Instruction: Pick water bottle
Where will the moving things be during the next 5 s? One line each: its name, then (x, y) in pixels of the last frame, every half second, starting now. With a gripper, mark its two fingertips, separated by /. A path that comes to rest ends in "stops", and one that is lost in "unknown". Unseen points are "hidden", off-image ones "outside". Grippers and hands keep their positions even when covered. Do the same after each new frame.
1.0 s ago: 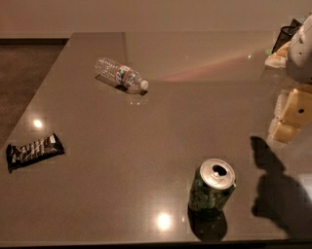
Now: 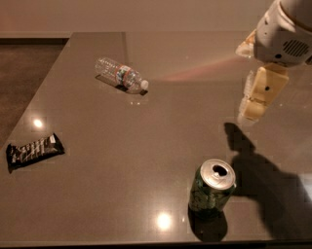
robot gripper: (245, 123)/(237, 53) (211, 108)/(215, 47) (178, 93)/(193, 42) (148, 83)/(176, 40) (128, 80)/(168, 42) (122, 81)/(163, 43) (118, 81)/(162, 44) (117, 82)/(162, 48) (115, 83)/(161, 52) (114, 85)/(159, 56) (116, 84)/(153, 59)

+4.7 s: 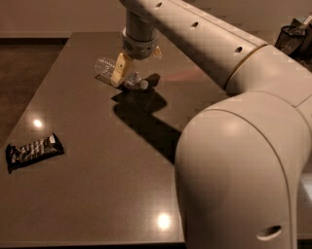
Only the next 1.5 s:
clear plastic water bottle: (121, 75) (119, 72) (117, 68) (115, 65)
robot gripper: (114, 86)/(159, 57) (117, 83)/(150, 60) (120, 80)/(142, 63) (121, 79)/(136, 65)

